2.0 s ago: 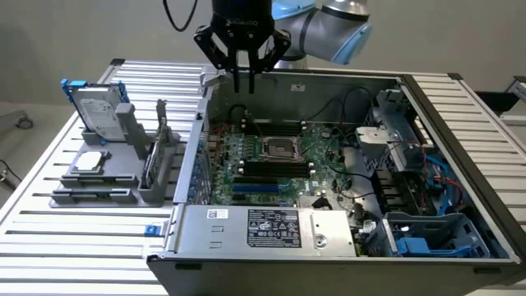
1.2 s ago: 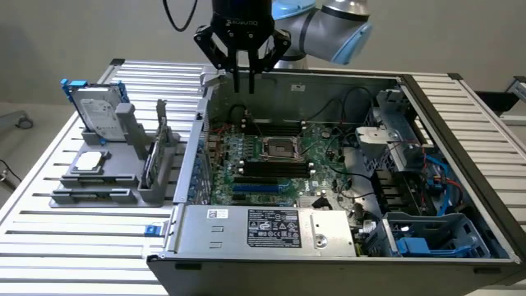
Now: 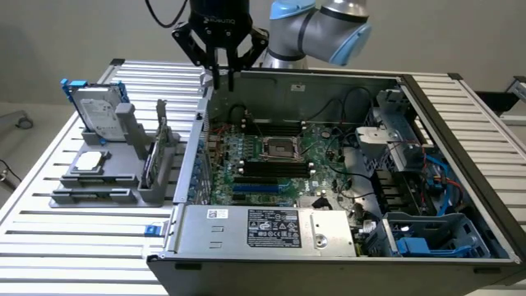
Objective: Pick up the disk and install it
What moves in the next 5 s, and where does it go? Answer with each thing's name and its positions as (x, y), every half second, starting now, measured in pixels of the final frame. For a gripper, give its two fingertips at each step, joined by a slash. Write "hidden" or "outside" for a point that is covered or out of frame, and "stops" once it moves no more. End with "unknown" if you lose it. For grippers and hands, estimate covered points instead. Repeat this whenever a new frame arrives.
gripper: (231, 91)/(218, 90) (218, 90)/(205, 89) (205, 89)/(192, 87) (191, 88)/(178, 86) (177, 87)/(165, 85) (164, 86)/(151, 84) (147, 85)/(141, 84) (131, 84)/(130, 84) (118, 84)/(118, 84) (109, 83)/(108, 83) (107, 83)/(107, 83)

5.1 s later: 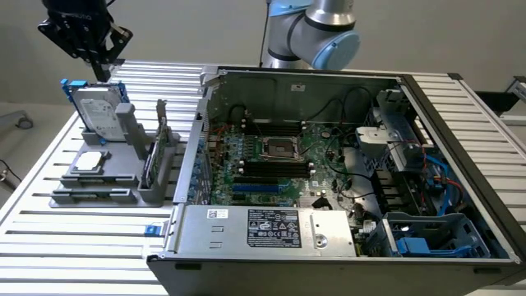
gripper: (107, 83)/(107, 83) (106, 82)/(106, 82) (102, 80)/(102, 80) (100, 80)/(100, 80) (101, 80)/(100, 80) (99, 77)/(99, 77) (90, 74)/(89, 74) (80, 72)/(79, 72) (74, 71)/(73, 71) stops

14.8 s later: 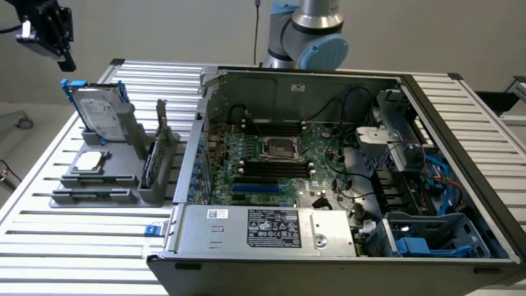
gripper: (72, 73)/(72, 74) (72, 73)/(71, 75) (75, 70)/(72, 78) (78, 71)/(74, 81) (79, 75)/(74, 85) (80, 79)/(75, 88) (81, 79)/(76, 89) (83, 80)/(76, 91) (84, 82)/(77, 94) (85, 85)/(78, 98) (87, 89)/(79, 101)

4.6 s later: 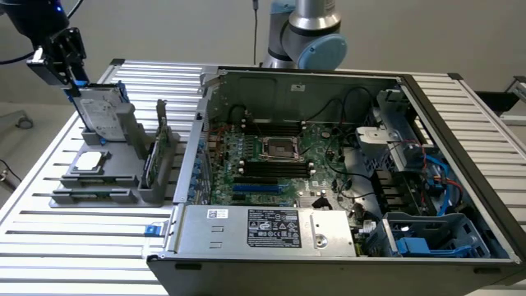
gripper: (86, 86)/(78, 99) (87, 90)/(80, 102) (89, 93)/(82, 106) (90, 96)/(83, 108) stops

